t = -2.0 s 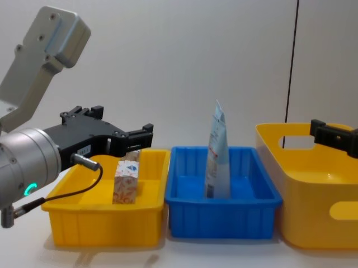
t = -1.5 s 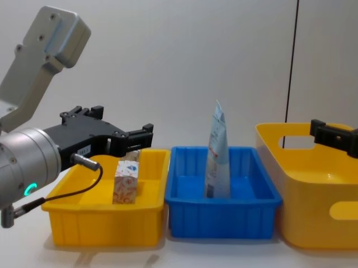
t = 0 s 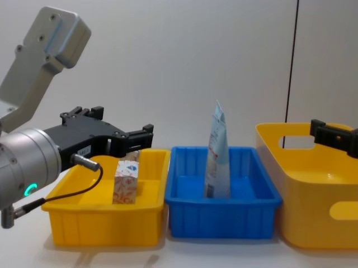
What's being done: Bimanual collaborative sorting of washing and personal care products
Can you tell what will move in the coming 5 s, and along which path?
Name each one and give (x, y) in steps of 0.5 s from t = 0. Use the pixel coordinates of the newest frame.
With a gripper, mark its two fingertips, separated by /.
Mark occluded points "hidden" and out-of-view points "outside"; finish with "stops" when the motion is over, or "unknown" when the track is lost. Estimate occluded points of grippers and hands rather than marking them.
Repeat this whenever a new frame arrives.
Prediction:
left gripper: (149, 131)/(99, 112) (154, 138)/(104, 123) (159, 155)/(109, 146) (158, 165)/(108, 156) (160, 173)/(112, 162) (161, 177)/(113, 165) (155, 174)/(106, 162) (152, 168)/(104, 159) (151, 169)/(104, 162) (151, 172)/(105, 165) (150, 179)/(105, 171)

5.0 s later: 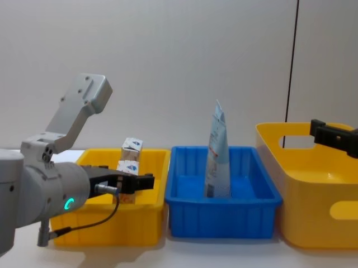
white tissue pack with red floral print: (125, 186) (124, 186) (120, 186) (116, 185) (108, 165) (100, 132) (105, 108) (138, 98) (187, 96) (231, 94) (240, 93)
left gripper: (150, 179)/(105, 171) (146, 186)/(106, 178) (139, 185)/(108, 178) (132, 182)/(108, 175) (123, 158)/(101, 150) (117, 123)/(95, 115) (123, 99)/(103, 90) (155, 89)/(138, 79) (203, 85)/(189, 76) (247, 81)/(235, 73) (256, 80)/(242, 72)

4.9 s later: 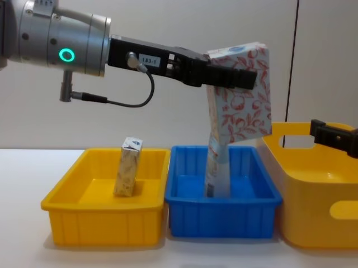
white tissue pack with red floral print: (239, 93) (241, 93) (241, 98) (240, 102) (239, 106) stops
left gripper: (256, 80)/(242, 72) (257, 80)/(243, 72) (257, 85)/(243, 76) (256, 89)/(243, 80) (256, 92)/(242, 83) stops
right gripper: (313, 128)/(357, 124) (313, 128)/(357, 124) (313, 128)/(357, 124) (312, 121)/(357, 117) (308, 105)/(353, 101) (301, 87)/(343, 82) (303, 70)/(336, 64) (308, 64)/(331, 55) (315, 72)/(330, 60) (336, 91)/(339, 74) (344, 108)/(341, 87)

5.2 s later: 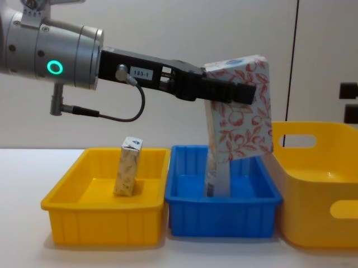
white tissue pack with red floral print: (239, 108) (239, 108) (239, 108) (239, 108) (239, 108) (236, 107) (236, 105) (250, 104) (271, 105) (310, 99) (337, 88)
left gripper: (255, 94)/(242, 85) (255, 94)/(242, 85) (255, 94)/(242, 85) (255, 94)/(242, 85) (255, 94)/(242, 85) (254, 94)/(241, 85) (256, 96)/(240, 85) (259, 98)/(239, 84) stops
right gripper: (345, 114)/(341, 91) (321, 122)/(318, 96) (297, 128)/(295, 102) (271, 133)/(270, 107) (241, 138)/(243, 112) (219, 136)/(225, 116) (215, 129)/(222, 116) (228, 128)/(234, 115) (248, 129)/(252, 116) (288, 122)/(288, 111) (312, 109)/(311, 99)

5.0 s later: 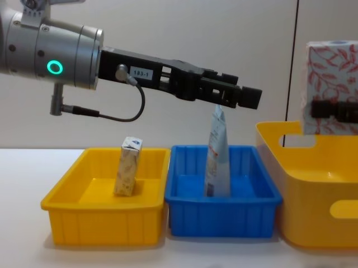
white tissue pack with red floral print: (337, 88) (345, 83) (343, 84) (330, 84) (318, 83) (305, 81) (306, 85) (311, 93) (315, 115) (319, 140) (323, 165)
right gripper: (312, 109)/(311, 99) (318, 101)/(321, 92) (318, 99)/(327, 92) (309, 98)/(322, 93) (299, 97)/(315, 93) (288, 94)/(305, 91) (290, 98)/(308, 95) (296, 106)/(314, 103) (295, 102)/(321, 99) (293, 96)/(329, 91) (290, 89)/(336, 84)

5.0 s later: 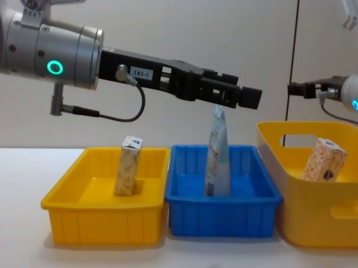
white tissue pack with red floral print: (323, 165) (325, 173) (327, 181) (327, 181) (327, 181) (327, 181) hidden hidden hidden hidden hidden
left gripper: (260, 99)/(237, 83) (260, 99)/(237, 83) (260, 99)/(237, 83) (260, 99)/(237, 83) (248, 99)/(224, 83) (231, 98)/(207, 82) (225, 98)/(201, 82) (222, 98)/(198, 82) stops
right gripper: (290, 89)/(336, 84) (280, 93)/(327, 86) (270, 96)/(318, 88) (263, 111)/(312, 101) (253, 117)/(302, 107) (244, 125)/(293, 114) (228, 130)/(276, 119) (210, 136)/(257, 124) (196, 140)/(242, 129) (196, 140)/(240, 129) (202, 138)/(235, 130)

